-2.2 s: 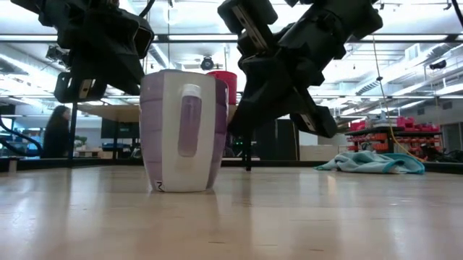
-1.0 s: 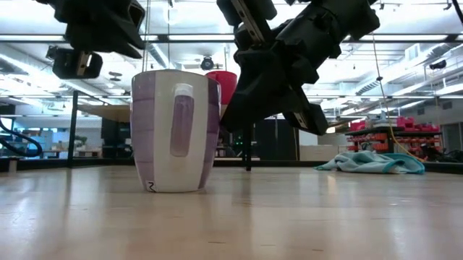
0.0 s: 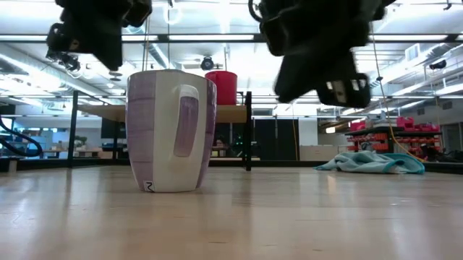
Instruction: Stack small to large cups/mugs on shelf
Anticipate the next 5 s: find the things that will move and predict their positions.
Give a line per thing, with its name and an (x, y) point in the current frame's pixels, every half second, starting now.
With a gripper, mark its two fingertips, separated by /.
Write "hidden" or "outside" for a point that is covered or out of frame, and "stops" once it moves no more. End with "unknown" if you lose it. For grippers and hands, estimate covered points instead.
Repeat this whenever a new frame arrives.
purple and white mug: (171, 131) (171, 131) (171, 131) (167, 131) (164, 131) (161, 131) (153, 131) stops
robot's left gripper: (116, 69)/(119, 66) (120, 69)/(123, 65) (126, 68)/(129, 64) (127, 68)/(130, 64) (129, 66)/(132, 62) (129, 66)/(132, 62) (128, 67)/(131, 63) (129, 66)/(133, 62) (135, 69)/(138, 64) (124, 99)/(133, 89) (134, 105)/(144, 95)
robot's right gripper: (278, 95)/(281, 101) (241, 100)/(243, 103) (209, 106)/(209, 107) (198, 102)/(199, 103) (206, 91)/(207, 92) (199, 111)/(200, 111) (160, 105)/(160, 106) (195, 87)/(196, 89) (242, 49)/(243, 52) (246, 51)/(247, 54) (247, 54)/(248, 56)

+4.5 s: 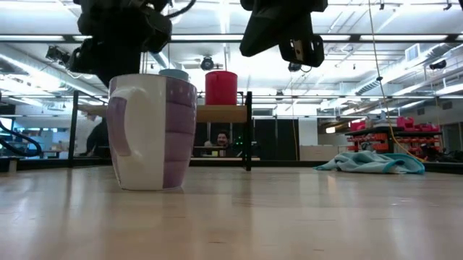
purple and white mug: (152, 131) (152, 131) (153, 131) (153, 120) (141, 75) (137, 53) (139, 49) (137, 55) (133, 70) (130, 82) (131, 86)
robot's left gripper: (124, 99)/(133, 89) (134, 105)/(144, 95) (137, 111)/(144, 104) (139, 108)/(140, 107) (136, 68)/(136, 68) (146, 32)/(147, 31) (137, 33)/(137, 33) (129, 48)/(129, 48) (126, 63)/(126, 63) (124, 74)/(124, 73) (125, 80)/(125, 80)
robot's right gripper: (246, 51)/(247, 54) (247, 54)/(248, 56) (246, 54)/(247, 56) (246, 54)/(247, 56) (255, 49)/(256, 51) (276, 21)/(277, 23) (285, 18)/(286, 19) (285, 18)/(285, 20) (283, 19)/(284, 21) (282, 21)/(283, 23) (280, 24)/(280, 25)

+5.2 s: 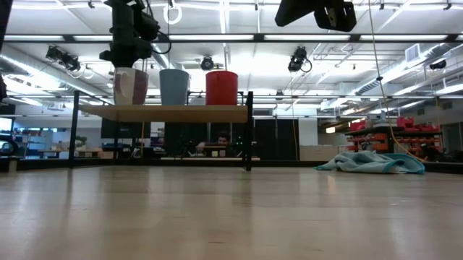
robot's left gripper: (125, 81)/(125, 81) (123, 82)/(127, 81) (121, 76)/(125, 75) (117, 65)/(121, 64) (117, 52)/(118, 52) (88, 53)/(88, 53) (100, 73)/(100, 73) (110, 81)/(110, 81) (112, 80)/(113, 80) (98, 71)/(99, 70) (92, 35)/(93, 34)
robot's right gripper: (280, 23)/(281, 25) (280, 23)/(281, 25) (280, 23)/(281, 25) (280, 23)/(281, 25) (279, 25)/(280, 26) (279, 25)/(280, 27) (276, 29)/(277, 30) (276, 29)/(276, 31) (275, 30)/(276, 31) (275, 30)/(276, 31) outside

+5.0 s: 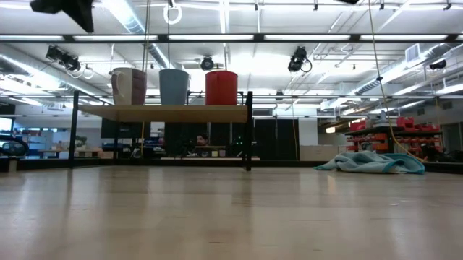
robot's left gripper: (92, 35)/(93, 34) outside outside outside outside outside outside outside outside outside outside

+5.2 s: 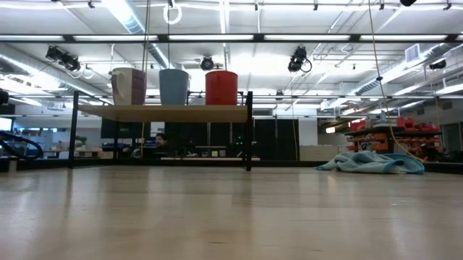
robot's left gripper: outside outside (111, 6)/(110, 4) (114, 23)/(113, 21) (117, 23)/(115, 21) (120, 56)/(119, 54) (120, 70)/(119, 70) stops
robot's right gripper: outside outside outside (371, 7)/(370, 8) (371, 6)/(370, 8) (363, 43)/(363, 45) (364, 64)/(363, 65) stops

